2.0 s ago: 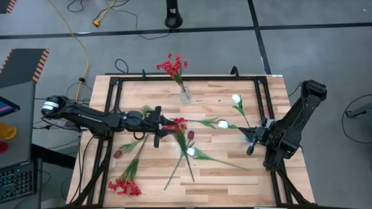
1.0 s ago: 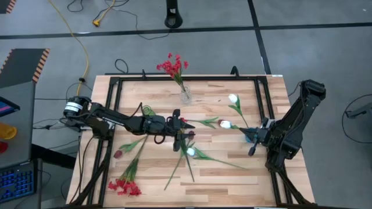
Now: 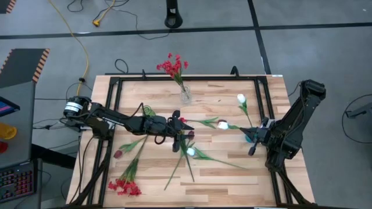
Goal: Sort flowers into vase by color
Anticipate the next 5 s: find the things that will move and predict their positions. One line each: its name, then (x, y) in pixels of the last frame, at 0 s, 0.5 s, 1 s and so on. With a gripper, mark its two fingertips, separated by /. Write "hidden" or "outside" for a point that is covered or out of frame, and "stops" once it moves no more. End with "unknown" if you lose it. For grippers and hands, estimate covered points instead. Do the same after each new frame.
white tulip: (244, 108) (247, 106) (253, 106) (265, 109) (276, 115) stops
white tulip: (229, 127) (233, 125) (243, 123) (250, 122) stops
robot's left gripper: (194, 130)/(195, 135) (194, 130)/(195, 135) (194, 130)/(195, 135) (194, 130)/(194, 136) (194, 130)/(194, 136) (194, 130)/(194, 136) (194, 132)/(194, 139) (187, 133)/(188, 142) (177, 137)/(182, 141) (177, 146)/(184, 146) (181, 144)/(188, 144)
robot's right gripper: (240, 129)/(240, 129) (242, 129)/(242, 129) (242, 129)/(242, 129) (246, 129)/(246, 129) (254, 136)/(254, 136) (258, 145)/(258, 144) (256, 149)/(259, 145) (253, 157)/(257, 152) (251, 157)/(254, 152) (247, 153)/(251, 149) (246, 151)/(250, 147)

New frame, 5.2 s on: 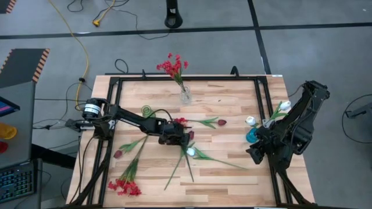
bunch of small red flowers: (180, 136) (182, 131) (184, 126) (187, 104) (187, 88) (184, 80) (182, 74) (181, 74) (178, 74) (177, 78) (179, 80)
robot's left gripper: (181, 144)/(186, 144) (183, 145)/(184, 145) (186, 138)/(186, 138) (192, 114)/(193, 114) (193, 95)/(193, 95) (187, 80)/(187, 80) (185, 75)/(185, 76) (183, 77)/(183, 77) (180, 76)/(184, 80) (177, 82)/(182, 88) (178, 90)/(183, 96)

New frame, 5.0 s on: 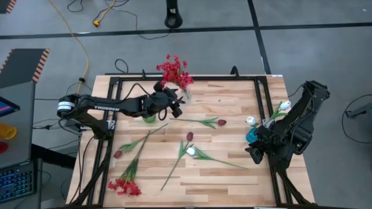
bunch of small red flowers: (129, 176) (129, 176) (129, 176) (129, 176) (129, 176) (129, 176) (129, 176) (133, 179) (137, 180) (143, 179) (153, 175)
robot's left gripper: (178, 90)/(183, 96) (171, 107)/(174, 114) (157, 143)/(155, 151) (148, 155)/(143, 162) (142, 155)/(136, 160) (139, 159)/(132, 161) (139, 159)/(132, 162) (143, 163)/(136, 165) (146, 163)/(139, 166) (145, 163)/(142, 165) (147, 162)/(147, 163)
robot's right gripper: (245, 150)/(249, 145) (245, 150)/(249, 146) (245, 150)/(249, 146) (245, 150)/(248, 146) (244, 152)/(247, 148) (246, 161)/(249, 157) (245, 172)/(248, 167) (242, 183)/(245, 177) (228, 174)/(232, 169) (218, 168)/(222, 163) (216, 165)/(220, 160)

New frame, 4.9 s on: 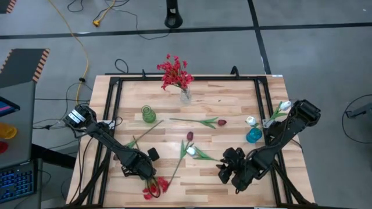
bunch of small red flowers: (150, 176) (163, 172) (181, 166) (205, 158) (198, 138) (195, 107) (194, 94) (194, 89) (193, 87) stops
dark red tulip: (131, 144) (136, 145) (142, 142) stops
robot's left gripper: (146, 163)/(145, 163) (156, 161)/(156, 161) (170, 156)/(170, 156) (195, 155)/(195, 155) (202, 128)/(202, 128) (197, 98)/(197, 98) (195, 88)/(195, 88) (194, 86)/(194, 86) (193, 87)/(193, 87) (191, 84)/(191, 84) (188, 83)/(192, 87)

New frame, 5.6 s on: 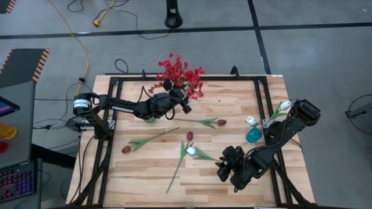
robot's left gripper: (188, 85)/(192, 90) (186, 87)/(190, 93) (189, 97)/(193, 104) (194, 111)/(197, 117) (197, 118)/(198, 125) (203, 124)/(204, 131) (206, 121)/(207, 127) (202, 117)/(203, 123) (202, 121)/(202, 123) (202, 122)/(202, 122) (200, 125)/(200, 125)

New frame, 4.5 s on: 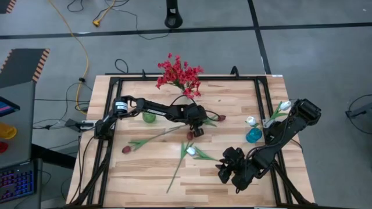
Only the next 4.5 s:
dark red tulip: (205, 121) (202, 124) (198, 128) (192, 131) (177, 119) (161, 103) (148, 91) (150, 91) stops
robot's left gripper: (202, 122)/(202, 122) (200, 125)/(200, 125) (195, 129)/(195, 129) (188, 131)/(188, 131) (173, 126)/(173, 126) (159, 107)/(159, 107) (149, 92)/(149, 92) (152, 90)/(152, 90) (154, 92)/(154, 92) (151, 89)/(153, 91)

